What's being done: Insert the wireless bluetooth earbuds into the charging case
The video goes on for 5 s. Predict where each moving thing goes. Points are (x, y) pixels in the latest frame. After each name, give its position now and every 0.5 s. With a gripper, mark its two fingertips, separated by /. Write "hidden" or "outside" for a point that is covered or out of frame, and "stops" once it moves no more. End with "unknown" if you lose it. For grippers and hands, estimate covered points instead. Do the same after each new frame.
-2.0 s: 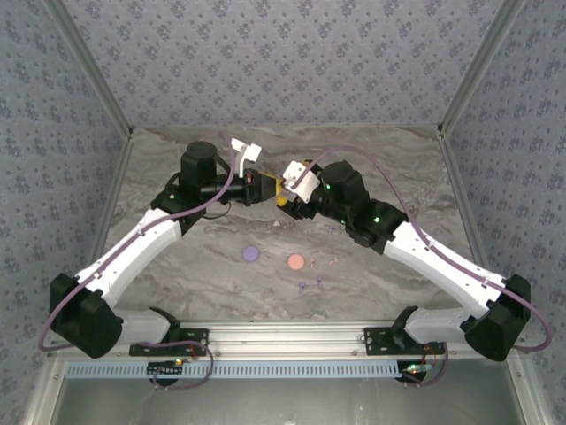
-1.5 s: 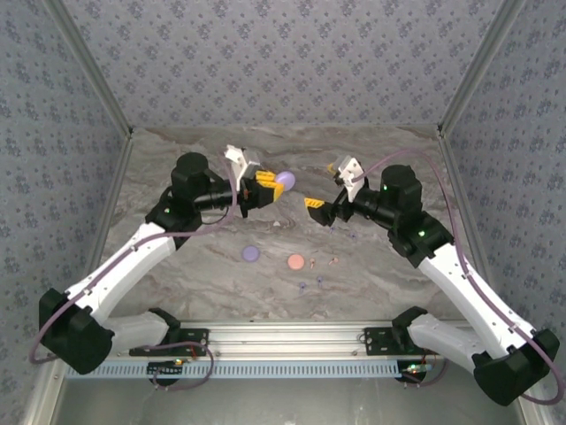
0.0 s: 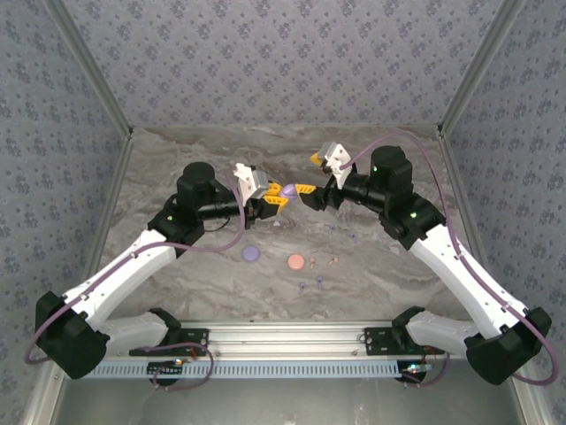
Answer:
robot's right gripper: (297, 185)/(312, 161) (295, 194)/(310, 165) (292, 196)/(305, 169) (296, 186)/(311, 160) (295, 185)/(309, 159) (306, 178)/(324, 154) (334, 209)/(353, 205) (332, 221)/(345, 221) (327, 223)/(339, 223) (328, 225)/(336, 225) (326, 228)/(334, 228)

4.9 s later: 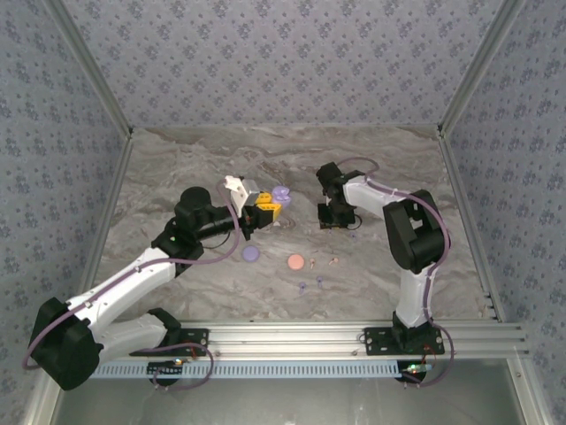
purple charging case: (281, 196) (281, 197) (281, 197) (291, 200) (297, 200) (298, 201) (298, 201) (298, 198) (297, 193) stops
purple earbud: (332, 229) (332, 229) hidden hidden hidden hidden hidden hidden (295, 194) stops
robot's left gripper: (277, 201)/(280, 205) (277, 203)/(280, 206) (277, 203)/(280, 207) (287, 205)/(289, 208) (296, 205)/(298, 208) (297, 206)/(299, 210) (297, 206)/(299, 210) (297, 205)/(299, 208) (293, 198)/(295, 201) stops
robot's right gripper: (326, 227)/(334, 227) (326, 229)/(334, 228) (328, 224)/(333, 223) (329, 189)/(334, 187) (308, 193)/(312, 188) (299, 196)/(304, 191) (296, 200)/(301, 194) (307, 180)/(320, 171) (350, 211)/(363, 212) (348, 235)/(360, 234) (345, 232)/(356, 230)

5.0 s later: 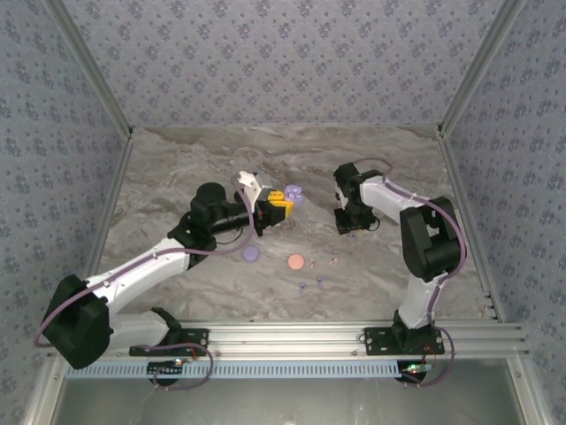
robot's right gripper: (345, 232)/(356, 230) (345, 236)/(355, 234) (347, 236)/(354, 235) (348, 239)/(356, 237) (347, 243)/(355, 241) (349, 242)/(358, 240) (347, 238)/(358, 236) (346, 237)/(356, 236) (348, 237)/(355, 236) (348, 233)/(353, 233) (346, 199)/(352, 199)

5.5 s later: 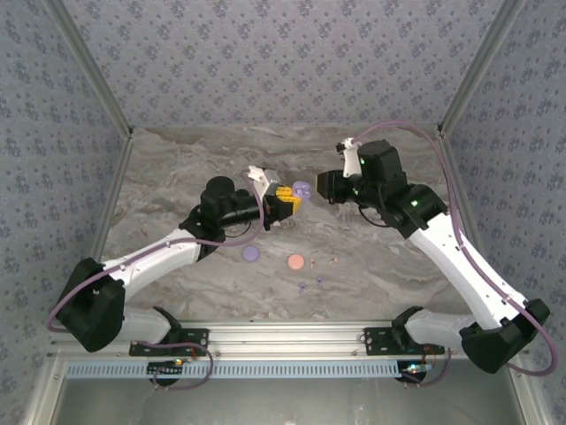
purple charging case: (302, 190) (302, 190) (302, 190) (302, 191) (302, 190) (302, 189) hidden hidden hidden (241, 193) (241, 204)
robot's left gripper: (298, 196)/(300, 199) (298, 196)/(300, 199) (298, 196)/(300, 199) (298, 196)/(300, 199) (298, 196)/(300, 199) (300, 193)/(302, 197) (302, 195)/(304, 198) (303, 195)/(304, 199) (299, 195)/(301, 198) (252, 186)/(254, 187) (240, 207)/(242, 206)
robot's right gripper: (318, 180)/(324, 180) (306, 181)/(312, 181) (305, 183)/(311, 182) (305, 185)/(311, 184) (303, 188)/(312, 187) (315, 177)/(338, 178) (290, 188)/(306, 186) (292, 189)/(307, 184) (305, 184)/(325, 179) (339, 175)/(358, 179) (338, 178)/(356, 185)

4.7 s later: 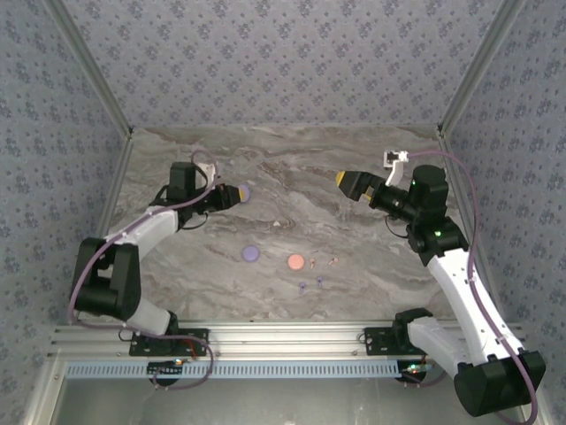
purple charging case: (241, 193) (241, 211) (237, 215) (236, 215) hidden hidden hidden hidden (235, 215) stops
robot's left gripper: (240, 195)/(242, 195) (239, 212)/(242, 211) (231, 218)/(238, 215) (211, 202)/(223, 197) (156, 196)/(183, 187) (149, 205)/(176, 194) (147, 205)/(175, 194) (155, 204)/(181, 195) (202, 186)/(217, 183) (256, 184)/(264, 190) (278, 193)/(283, 196)
robot's right gripper: (338, 176)/(356, 182) (338, 180)/(356, 188) (325, 193)/(350, 196) (293, 216)/(319, 211) (244, 249)/(266, 234) (243, 255)/(263, 241) (247, 259)/(261, 247) (254, 256)/(266, 246) (274, 213)/(285, 199) (283, 202)/(291, 185) (282, 200)/(290, 183)

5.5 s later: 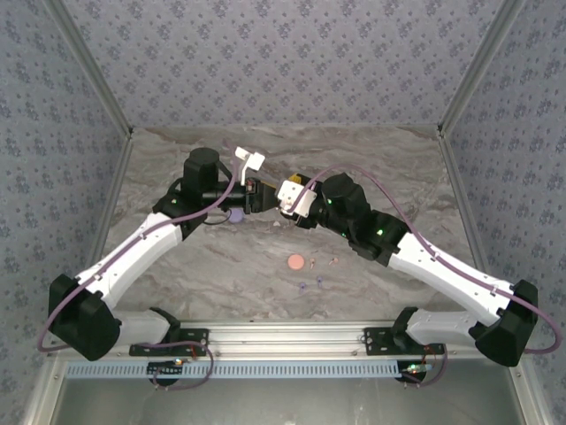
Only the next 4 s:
purple charging case: hidden (287, 188) (287, 188) (287, 189) (287, 188) (287, 188) (285, 190) (278, 194) (273, 198)
robot's left gripper: (284, 194)/(287, 196) (286, 193)/(288, 195) (282, 191)/(283, 195) (284, 192)/(286, 196) (283, 192)/(285, 195) (285, 197)/(287, 201) (282, 197)/(284, 200) (273, 200)/(275, 204) (269, 205)/(271, 209)
robot's right gripper: (282, 200)/(290, 183) (287, 209)/(302, 177) (305, 206)/(325, 176) (298, 194)/(314, 172) (295, 188)/(310, 166) (295, 181)/(310, 160) (322, 189)/(344, 177) (322, 241)/(338, 239) (314, 273)/(327, 270)

